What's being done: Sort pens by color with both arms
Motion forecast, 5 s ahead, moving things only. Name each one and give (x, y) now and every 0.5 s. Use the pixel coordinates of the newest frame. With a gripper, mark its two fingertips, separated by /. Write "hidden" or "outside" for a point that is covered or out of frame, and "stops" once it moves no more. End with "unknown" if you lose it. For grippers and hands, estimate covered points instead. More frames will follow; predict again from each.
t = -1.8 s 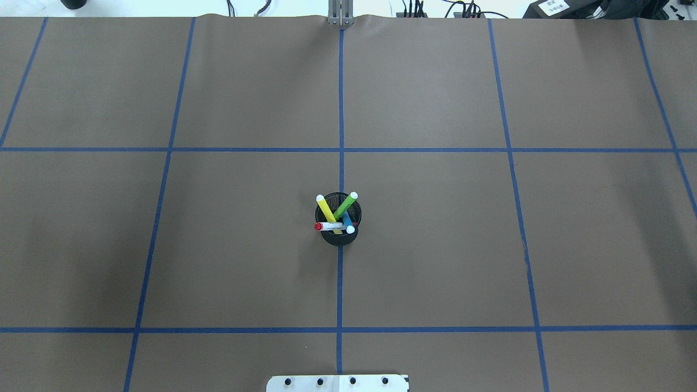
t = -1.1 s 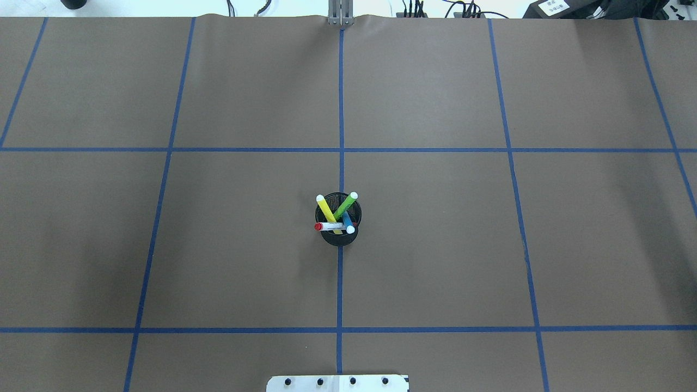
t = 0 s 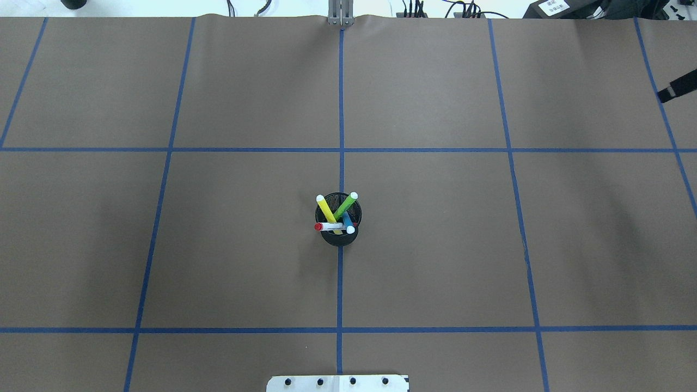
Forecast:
robot's left gripper: outside outside outside outside/(6, 101) stops
robot's right gripper: (663, 98)/outside (550, 92)/(590, 88) (455, 122)/(499, 130) (395, 165)/(441, 174) (363, 202)/(411, 208) (347, 228)/(383, 230) (341, 226)/(370, 225) (341, 227)/(366, 226) (341, 230)/(362, 228) stops

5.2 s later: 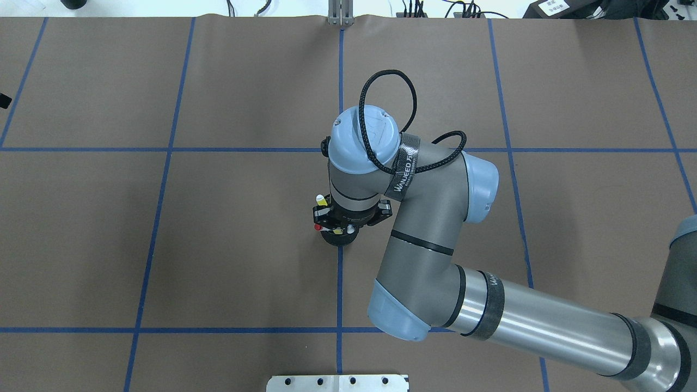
blue pen: (345, 218) (347, 214) (358, 204) (366, 192) hidden hidden hidden hidden hidden (412, 94) (412, 94)
robot's left gripper: outside/(9, 105) outside/(10, 105) outside/(10, 104) outside/(10, 104) outside/(10, 104) outside/(11, 105) outside/(14, 107) outside/(18, 106) outside/(19, 104) outside/(26, 99) (55, 91)/(93, 95)
robot's right gripper: (345, 229)/(355, 228) (343, 223)/(352, 222) (359, 210)/(369, 209) (366, 189)/(376, 188) (364, 144)/(373, 143) (377, 103)/(384, 102) (390, 95)/(397, 94) (405, 102)/(412, 101) (407, 103)/(418, 102) (392, 102)/(429, 99) (406, 100)/(443, 99)

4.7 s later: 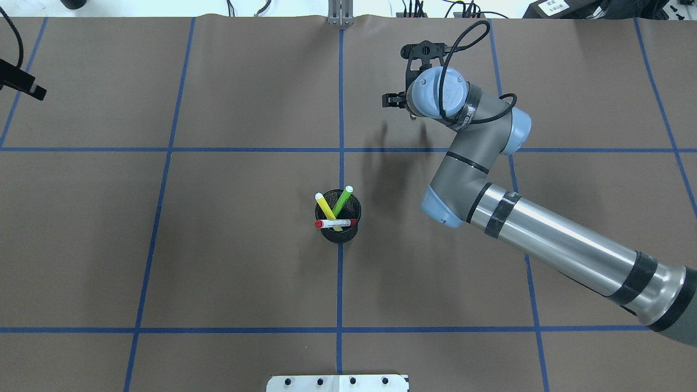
white marker with red cap: (335, 223) (335, 223) (335, 223) (335, 223) (335, 223) (335, 223) (337, 223) (339, 220) (342, 216) (345, 208) (345, 185)
robot's left gripper: (7, 87)/(44, 96) (95, 96)/(134, 97) (200, 139)/(240, 135) (262, 192)/(304, 188) (303, 222)/(334, 221) (310, 227)/(335, 227) (318, 230)/(336, 229) (322, 230)/(333, 230) (328, 230)/(337, 230) (333, 219)/(342, 219) (328, 198)/(337, 197)
robot's right gripper: (396, 101)/(433, 99) (414, 100)/(452, 100) (447, 103)/(486, 102) (460, 103)/(499, 102) stops

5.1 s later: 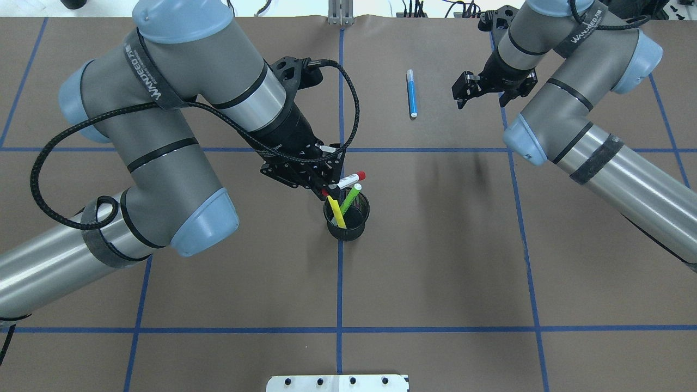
white marker with red cap: (344, 183) (337, 160) (338, 124) (354, 91) (372, 95) (386, 98) (388, 97) (387, 101) stops
robot's left gripper: (327, 195)/(336, 195) (320, 175)/(329, 174) (326, 139)/(334, 137) (349, 101)/(357, 99) (371, 98)/(379, 97) (384, 114)/(391, 112) (385, 111)/(394, 109) (378, 111)/(402, 107) (372, 105)/(410, 99) (320, 103)/(360, 99) (226, 102)/(267, 103)
robot's right gripper: (460, 106)/(499, 104) (461, 106)/(500, 104) (466, 109)/(505, 108) (467, 109)/(506, 108) (469, 110)/(507, 108) (468, 110)/(507, 109) (467, 111)/(506, 109) (466, 110)/(504, 108) (461, 106)/(500, 104) (455, 102)/(495, 102) (420, 117)/(462, 122)

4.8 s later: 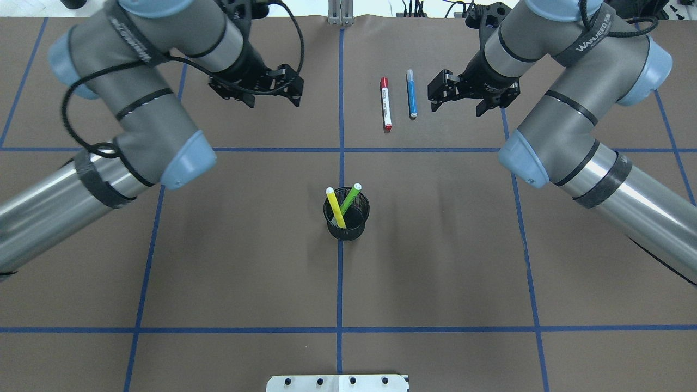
green pen: (346, 205) (346, 205) (346, 205) (346, 205) (346, 205) (346, 205) (346, 202) (345, 196) (344, 189) (351, 146) (357, 102)
robot's left gripper: (259, 103)/(300, 102) (181, 105)/(221, 110) (164, 111)/(203, 117) stops
robot's right gripper: (435, 108)/(476, 112) (389, 138)/(431, 145) (354, 171)/(393, 176) (344, 178)/(372, 181) (342, 179)/(367, 181) (344, 185)/(363, 186) (345, 189)/(360, 190) (346, 188)/(354, 189) (348, 168)/(356, 169) (362, 117)/(371, 118) (371, 70)/(380, 71)

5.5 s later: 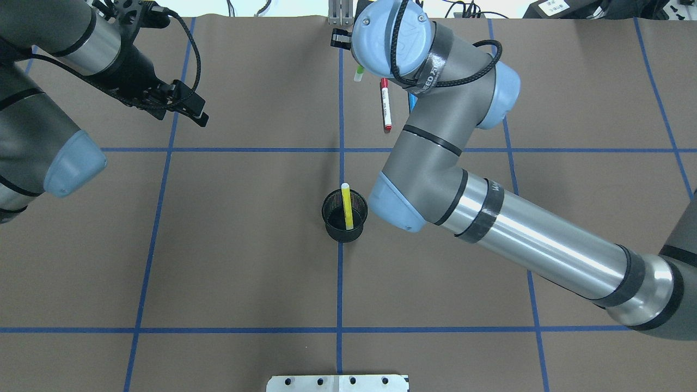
green pen: (364, 57) hidden hidden (367, 105) (372, 109) stops
robot's left gripper: (167, 116)/(205, 122) (167, 117)/(205, 123) (167, 118)/(205, 124) (169, 122)/(207, 128) (170, 122)/(208, 127) (179, 122)/(219, 121) (229, 132)/(273, 126) (288, 139)/(333, 133) (323, 163)/(364, 160) (332, 180)/(360, 179) (336, 182)/(356, 180)
robot's right gripper: (364, 46)/(372, 48) (355, 37)/(363, 39) (354, 43)/(361, 45) (351, 55)/(370, 60) (340, 52)/(373, 61) (352, 44)/(392, 51) (411, 52)/(452, 52) (475, 67)/(515, 64) (486, 70)/(526, 67) stops

